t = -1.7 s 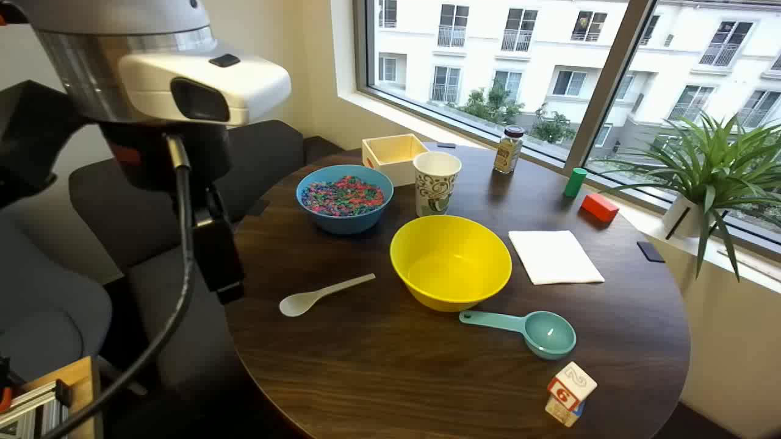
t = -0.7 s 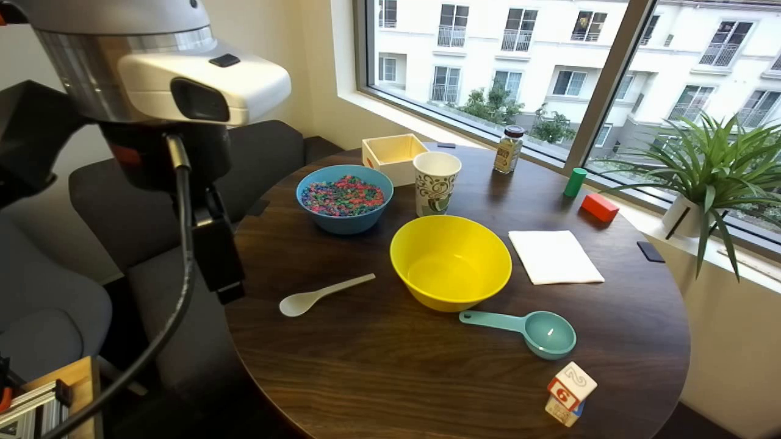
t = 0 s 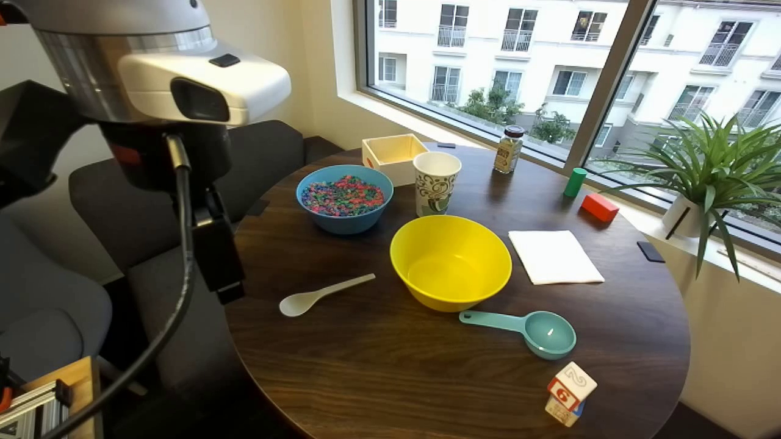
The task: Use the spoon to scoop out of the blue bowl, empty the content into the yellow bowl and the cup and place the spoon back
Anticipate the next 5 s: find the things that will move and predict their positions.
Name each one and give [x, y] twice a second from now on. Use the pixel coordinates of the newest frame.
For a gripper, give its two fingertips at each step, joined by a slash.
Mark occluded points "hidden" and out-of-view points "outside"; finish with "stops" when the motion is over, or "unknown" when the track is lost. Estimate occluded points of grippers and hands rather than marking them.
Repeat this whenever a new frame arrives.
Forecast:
gripper: [233, 296]/[212, 244] [279, 298]/[255, 246] [334, 300]/[306, 252] [344, 302]/[315, 256] [339, 295]/[317, 251] [349, 296]/[331, 255] [358, 300]/[340, 259] [358, 303]/[345, 272] [357, 301]/[349, 284] [368, 304]/[351, 267] [371, 293]/[362, 274]

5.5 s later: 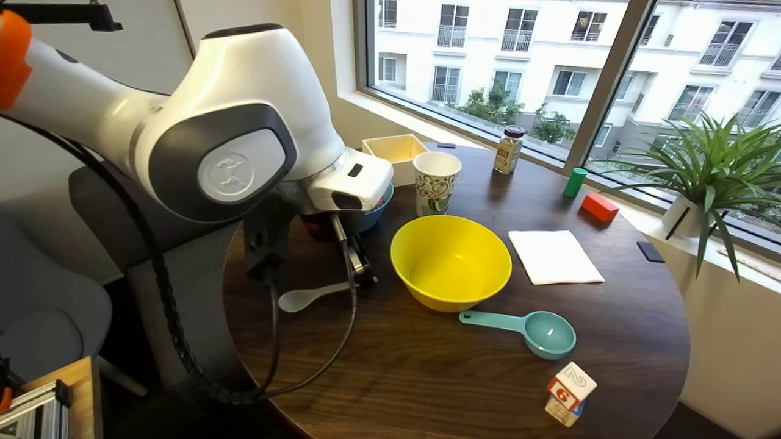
white plastic spoon: [321, 293] [311, 275] [289, 234] [306, 213] [343, 206] [378, 196] [391, 188] stops
gripper: [368, 284]/[365, 279] [358, 270]/[356, 266] [343, 226]/[341, 222] [359, 202]/[357, 198] [389, 195]/[387, 191] [426, 187]/[425, 182] [432, 176]/[431, 172] [422, 173]/[422, 169] [426, 178]/[426, 175] [426, 175]/[426, 172] [419, 178]/[419, 175]

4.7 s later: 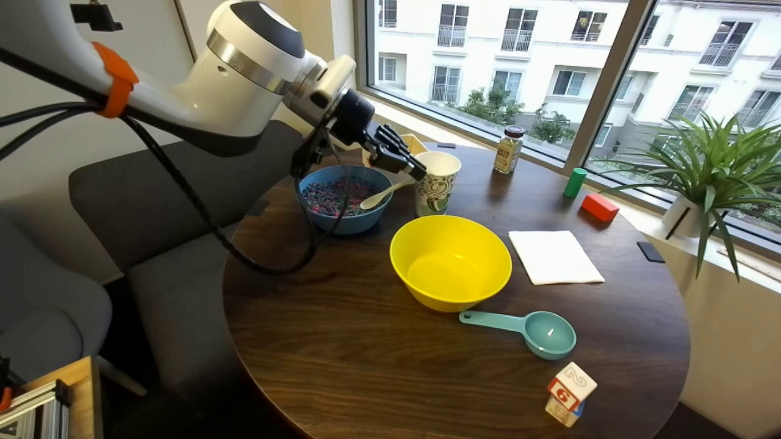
white plastic spoon: [390, 190] [384, 193] [379, 194] [375, 195] [372, 195] [370, 193] [376, 185] [397, 174] [432, 180] [471, 190] [497, 196]
gripper: [423, 176]/[423, 173] [417, 178]/[417, 175] [413, 178]/[413, 176] [407, 185]/[407, 182] [403, 189]/[403, 186] [401, 191]/[401, 188] [408, 186]/[409, 183] [433, 169]/[433, 166] [493, 182]/[493, 177] [535, 186]/[535, 181] [552, 185]/[552, 180]

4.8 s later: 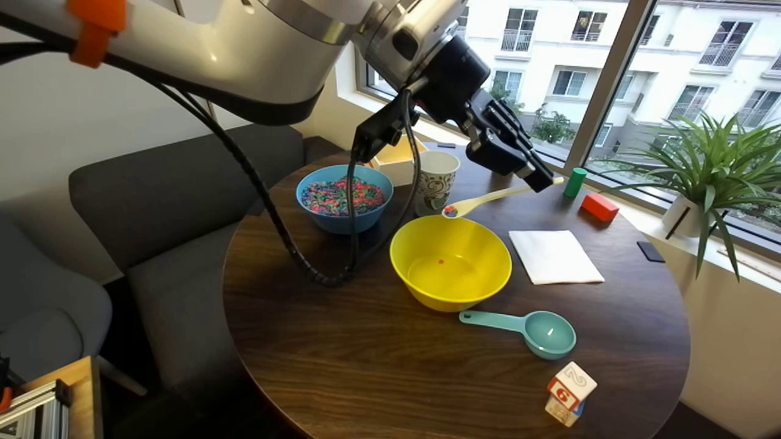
white plastic spoon: [494, 196] [502, 196] [506, 196] [509, 196] [511, 197] [513, 198] [514, 198] [515, 196] [515, 194] [516, 192] [509, 181]
gripper: [546, 186]/[546, 181] [555, 181]/[555, 176] [556, 174]/[556, 171] [560, 176]/[560, 172] [561, 174]/[561, 171] [565, 171]/[564, 168] [564, 169]/[563, 166] [562, 168]/[561, 165] [567, 161]/[566, 158] [564, 162]/[563, 159] [554, 159]/[553, 156]

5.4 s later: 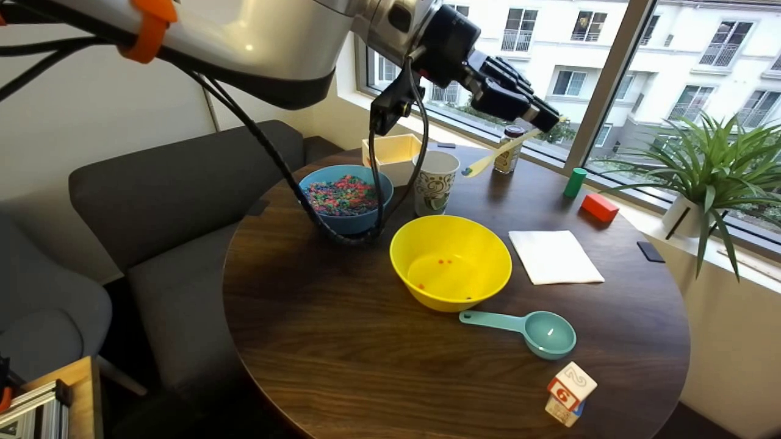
white plastic spoon: [505, 149] [496, 126] [473, 122] [467, 118] [469, 114] [467, 109] [464, 108] [457, 109] [444, 114] [407, 150] [359, 193]
gripper: [553, 125]/[553, 121] [535, 107]/[536, 104] [505, 104]/[505, 101] [502, 93]/[502, 90] [503, 79]/[502, 77] [495, 69]/[494, 68] [486, 68]/[485, 68] [490, 65]/[490, 64] [485, 80]/[485, 78] [446, 140]/[447, 136] [403, 201]/[405, 197]

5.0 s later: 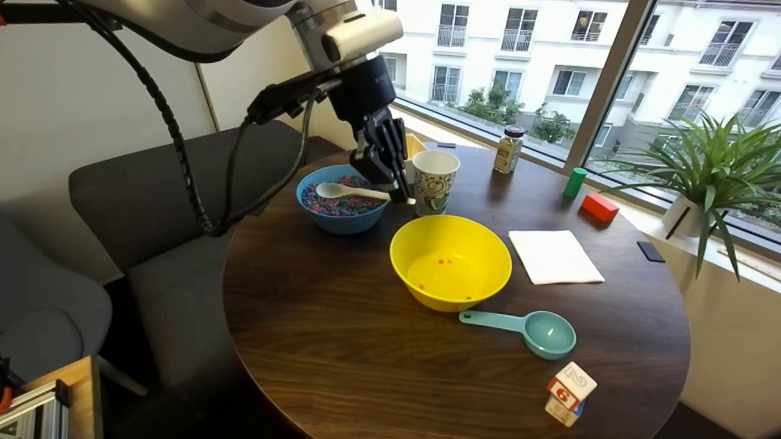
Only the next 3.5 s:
white plastic spoon: [359, 193] [343, 229] [335, 249] [328, 267] [323, 283] [325, 294] stops
gripper: [403, 201]/[405, 197] [386, 245]/[389, 241] [369, 273]/[372, 268] [359, 289]/[362, 284] [362, 303]/[365, 299] [360, 316]/[372, 298] [351, 300]/[375, 265] [341, 280]/[368, 246]

